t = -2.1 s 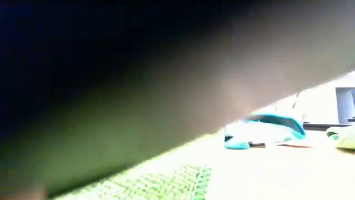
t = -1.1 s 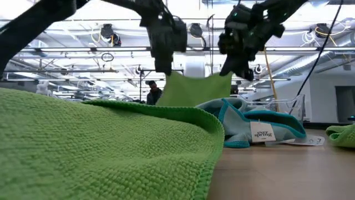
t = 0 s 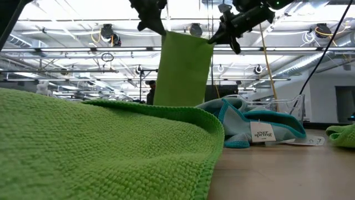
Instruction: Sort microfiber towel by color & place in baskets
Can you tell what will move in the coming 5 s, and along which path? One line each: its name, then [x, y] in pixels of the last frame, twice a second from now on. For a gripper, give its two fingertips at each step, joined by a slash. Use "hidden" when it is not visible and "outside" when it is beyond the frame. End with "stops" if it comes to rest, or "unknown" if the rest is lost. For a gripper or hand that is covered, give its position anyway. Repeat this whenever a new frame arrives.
green microfiber towel: [182, 79] [190, 84] [197, 88] [200, 94] [198, 101] [195, 108] [194, 110] [193, 112] [192, 113] hidden hidden
robot's left gripper: [165, 35]/[165, 35] [166, 53]/[166, 53] [163, 55]/[163, 55] [159, 59]/[159, 59] [164, 78]/[164, 78] [162, 94]/[162, 94] [161, 99]/[161, 99] [163, 99]/[163, 99] [162, 104]/[162, 104] [161, 104]/[162, 104] [153, 102]/[158, 101]
robot's right gripper: [208, 44]/[208, 44] [214, 57]/[214, 57] [227, 62]/[227, 62] [239, 63]/[239, 63] [231, 82]/[231, 82] [227, 95]/[227, 95] [223, 95]/[223, 95] [222, 104]/[222, 104] [220, 102]/[220, 102] [218, 101]/[220, 102] [220, 90]/[223, 93]

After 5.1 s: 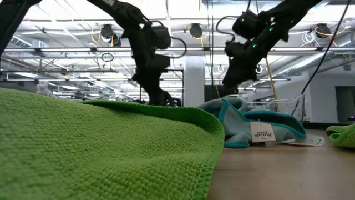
robot's left gripper: [153, 96]/[158, 94] [156, 77]/[160, 73] [155, 70]/[166, 61] [154, 72]/[166, 64] [156, 85]/[178, 74] [166, 118]/[185, 111] [165, 110]/[183, 103] [156, 125]/[175, 120] [158, 135]/[176, 128] [164, 136]/[174, 132] [178, 136]/[178, 135]
robot's right gripper: [223, 85]/[226, 87] [237, 67]/[241, 73] [249, 62]/[253, 69] [251, 53]/[256, 61] [255, 51]/[258, 60] [276, 37]/[273, 49] [272, 44]/[270, 54] [261, 50]/[261, 59] [261, 50]/[262, 59] [262, 50]/[261, 59] [258, 48]/[258, 58]

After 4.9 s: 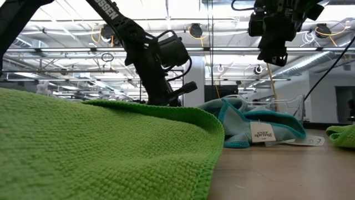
green microfiber towel: hidden [175, 118] [173, 93] [170, 81] [165, 78] [160, 75] [160, 74] [162, 75] [178, 65] [199, 52] [214, 38]
robot's left gripper: [177, 137]/[178, 136] [167, 112]/[167, 112] [170, 73]/[170, 73] [162, 47]/[162, 47] [155, 44]/[155, 44] [154, 44]/[154, 44] [154, 44]/[154, 44] [154, 46]/[154, 46] [158, 44]/[158, 45] [149, 17]/[159, 10] [151, 17]/[160, 3]
robot's right gripper: [259, 48]/[259, 58] [242, 48]/[243, 57] [214, 35]/[215, 45] [195, 25]/[194, 41] [181, 17]/[177, 40] [181, 26]/[177, 50] [176, 34]/[175, 51] [175, 43]/[175, 43] [182, 32]/[182, 32] [202, 20]/[202, 20] [217, 7]/[217, 7]

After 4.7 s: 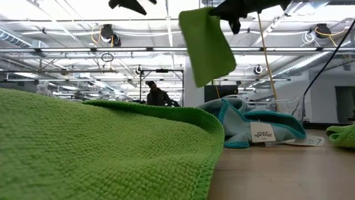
green microfiber towel: [207, 47] [218, 32] [229, 39] [246, 60] [246, 77] [261, 87] [262, 92] [266, 94] [272, 95] [279, 95] [282, 97]
robot's left gripper: [148, 14]/[157, 3] [151, 17]/[160, 4] [152, 16]/[160, 4] [149, 22]/[157, 11] [145, 29]/[155, 20] [146, 29]/[155, 19] [148, 28]/[157, 16] [149, 27]/[157, 14] [151, 24]/[159, 9] [153, 21]/[159, 5] [150, 18]/[156, 2]
robot's right gripper: [209, 14]/[209, 14] [220, 3]/[220, 3] [232, 13]/[232, 13] [248, 35]/[248, 35] [247, 54]/[247, 54] [261, 65]/[261, 65] [262, 70]/[262, 70] [268, 73]/[268, 73] [281, 65]/[281, 65] [283, 68]/[283, 68] [285, 78]/[285, 78]

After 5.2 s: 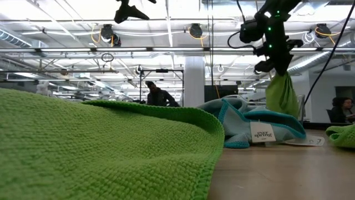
green microfiber towel: [282, 98] [281, 97] [275, 102] [265, 110] [258, 113] [257, 114] hidden hidden hidden hidden hidden
robot's right gripper: [284, 74]/[284, 74] [284, 71]/[284, 71] [272, 82]/[272, 82] [253, 93]/[253, 92] [246, 101]/[246, 100] [244, 102]/[244, 101] [233, 94]/[238, 95] [243, 103]/[244, 103] [249, 109]/[249, 110] [253, 120]/[253, 120] [264, 122]/[264, 122]

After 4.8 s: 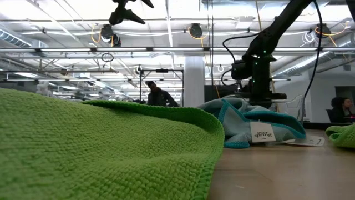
robot's left gripper: [145, 23]/[153, 7] [145, 23]/[153, 8] [145, 23]/[153, 8] [145, 23]/[153, 8] [145, 23]/[153, 7] [145, 23]/[153, 7] [141, 27]/[148, 13] [115, 36]/[122, 25] [100, 16]/outside outside [110, 31]/outside
robot's right gripper: [261, 121]/[261, 121] [273, 123]/[273, 123] [264, 116]/[264, 116] [242, 119]/[242, 119] [235, 121]/[235, 121] [237, 106]/[237, 106] [260, 76]/[260, 76] [263, 43]/[263, 43] [254, 37]/[254, 37] [254, 30]/[254, 30] [257, 21]/[257, 21]

